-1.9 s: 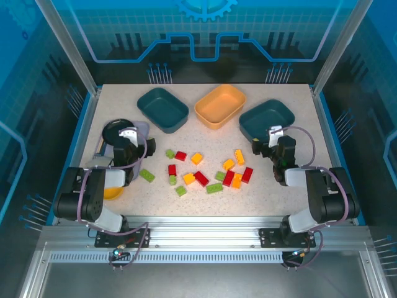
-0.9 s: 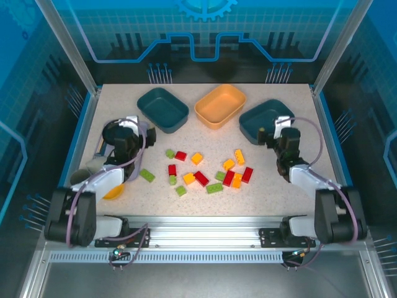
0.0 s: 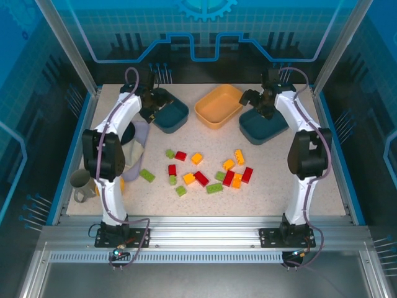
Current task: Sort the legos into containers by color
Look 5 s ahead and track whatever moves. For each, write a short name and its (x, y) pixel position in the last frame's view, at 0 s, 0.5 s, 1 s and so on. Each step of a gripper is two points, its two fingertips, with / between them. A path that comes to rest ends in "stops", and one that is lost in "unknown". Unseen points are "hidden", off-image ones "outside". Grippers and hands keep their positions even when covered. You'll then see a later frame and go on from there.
dark teal container: (163, 110) (163, 110) (164, 110) (166, 107) (169, 106) (175, 108) (181, 110) (179, 115) stops
orange container: (220, 106) (220, 105) (220, 104) (217, 104) (217, 104) (219, 105) (221, 107) (217, 121) (215, 128) stops
dark teal container: (267, 122) (265, 119) (264, 117) (261, 113) (260, 111) (260, 112) (258, 112) (254, 120) (252, 123) stops
robot's left gripper: (155, 117)/(169, 103) (163, 111)/(176, 99) (168, 107)/(179, 97) (175, 108)/(182, 103) (186, 108)/(188, 107) (194, 109)/(195, 108) (194, 112)/(196, 111) (190, 115)/(191, 115) (191, 123)/(198, 122) (180, 134)/(193, 129) (192, 171)/(207, 167)
robot's right gripper: (243, 104)/(260, 114) (238, 110)/(250, 118) (238, 114)/(241, 116) (240, 119)/(244, 119) (231, 104)/(245, 110) (232, 109)/(244, 116) (234, 118)/(239, 120) (237, 129)/(239, 130) (228, 133)/(240, 134) (246, 155)/(261, 159) (244, 174)/(259, 180)

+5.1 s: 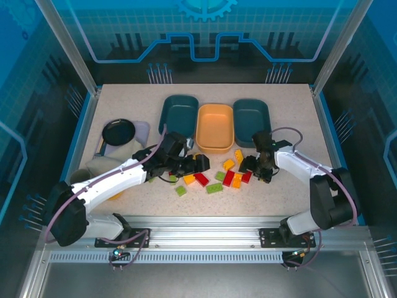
long red lego brick: (247, 175) (250, 175) (250, 154) (249, 129) (248, 131) (248, 133) (248, 133) (248, 133) (248, 133) hidden (248, 133)
long green lego brick: (147, 175) (147, 175) (147, 175) (147, 175) (147, 175) (147, 175) (147, 175) (152, 165) (164, 139) (181, 125) (183, 127)
robot's left gripper: (194, 171)/(208, 167) (197, 170)/(211, 167) (195, 159)/(210, 154) (198, 138)/(211, 131) (183, 137)/(197, 129) (144, 182)/(157, 169) (144, 182)/(154, 171) (147, 180)/(151, 176) (166, 131)/(171, 127) (180, 127)/(185, 125) (179, 128)/(187, 124)
robot's right gripper: (243, 172)/(258, 179) (245, 173)/(252, 176) (250, 144)/(254, 145) (245, 131)/(253, 132) (241, 123)/(256, 125) (200, 180)/(214, 168) (197, 177)/(211, 165) (198, 176)/(211, 165) (211, 149)/(228, 145) (233, 149)/(250, 150) (241, 159)/(257, 159)

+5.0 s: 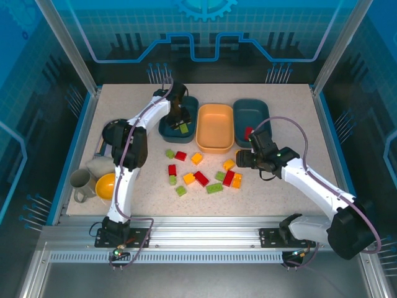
long orange lego brick: (239, 157) (239, 157) (239, 157) hidden hidden hidden (238, 156) (222, 145) (206, 135) stops
robot's left gripper: (179, 127)/(187, 124) (177, 120)/(190, 114) (171, 165)/(186, 159) (166, 154)/(179, 146) (170, 150)/(183, 143) (173, 157)/(186, 150) (174, 156)/(187, 149) (176, 143)/(190, 135) (171, 154)/(185, 146) (173, 171)/(187, 164) (176, 172)/(189, 166)
robot's right gripper: (241, 159)/(257, 159) (243, 162)/(257, 162) (240, 164)/(254, 164) (245, 148)/(259, 149) (239, 155)/(251, 154) (235, 159)/(243, 158) (239, 156)/(243, 155) (211, 130)/(216, 130) (221, 138)/(233, 138) (229, 186)/(243, 184) (232, 189)/(246, 189)

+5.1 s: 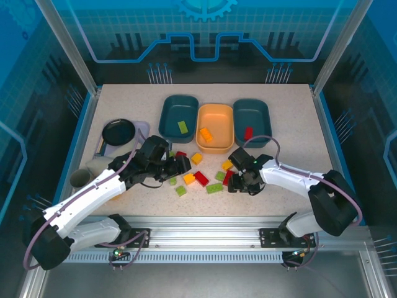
long orange lego brick: hidden (243, 171) (245, 169) hidden hidden (217, 130) stops
small green lego brick: (170, 153) (170, 153) hidden hidden hidden (170, 153) (170, 154) (170, 153) (175, 132) (180, 113) (181, 115)
robot's left gripper: (175, 172)/(189, 167) (177, 171)/(190, 166) (184, 167)/(196, 161) (181, 156)/(192, 147) (171, 139)/(181, 128) (160, 156)/(171, 146) (163, 161)/(173, 151) (167, 157)/(170, 153) (167, 127)/(170, 124) (176, 116)/(181, 113) (175, 115)/(187, 107)
robot's right gripper: (233, 189)/(246, 190) (241, 178)/(254, 179) (240, 171)/(249, 170) (232, 149)/(238, 148) (210, 130)/(218, 130) (204, 136)/(217, 133) (201, 166)/(213, 161) (201, 165)/(213, 160) (209, 152)/(221, 148) (221, 146)/(235, 145) (227, 166)/(243, 166)

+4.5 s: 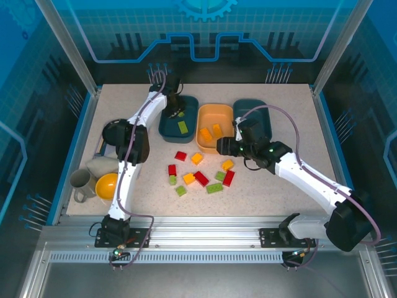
small orange lego brick: (228, 165) (228, 165) (228, 165) (223, 151) (219, 137) (214, 123) (213, 121) (213, 120) (213, 120) (213, 120) hidden
long red lego brick: (228, 178) (228, 178) (228, 178) (228, 178) (228, 178) (228, 178) (228, 178) (228, 178) (234, 166) (242, 151) (254, 115)
robot's left gripper: (177, 115)/(181, 112) (175, 114)/(186, 106) (174, 167)/(188, 160) (172, 165)/(186, 157) (175, 148)/(188, 140) (171, 150)/(185, 143) (177, 166)/(191, 160) (182, 173)/(195, 168) (181, 174)/(194, 169) (188, 164)/(201, 159) (206, 135)/(218, 127)
robot's right gripper: (220, 144)/(233, 144) (228, 166)/(244, 165) (220, 165)/(236, 164) (224, 165)/(233, 165) (213, 126)/(221, 126) (208, 120)/(221, 120) (223, 160)/(238, 162) (224, 167)/(238, 175) (227, 174)/(235, 179) (240, 148)/(246, 150) (253, 112)/(258, 113)

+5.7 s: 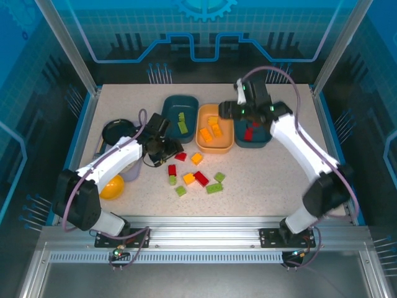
small green lego brick: (172, 180) (172, 180) (173, 180) hidden hidden (173, 125) (172, 130) (172, 130) (172, 130) hidden hidden
long red lego brick: (201, 179) (201, 179) (201, 179) (201, 179) (201, 179) (201, 179) (201, 179) (201, 179) (212, 170) (240, 147) (257, 133)
robot's left gripper: (166, 161)/(180, 152) (163, 173)/(178, 167) (169, 181)/(179, 179) (170, 179)/(175, 178) (172, 124)/(176, 123) (170, 128)/(177, 125) (161, 125)/(174, 118) (149, 171)/(160, 161) (160, 170)/(172, 162) (191, 149)/(204, 142) (189, 154)/(203, 148)
robot's right gripper: (223, 110)/(239, 110) (208, 176)/(222, 172) (207, 175)/(220, 171) (207, 173)/(219, 169) (198, 151)/(212, 148) (194, 146)/(209, 142) (198, 181)/(209, 170) (199, 183)/(206, 175) (205, 169)/(210, 165) (255, 129)/(261, 129) (250, 133)/(262, 134)

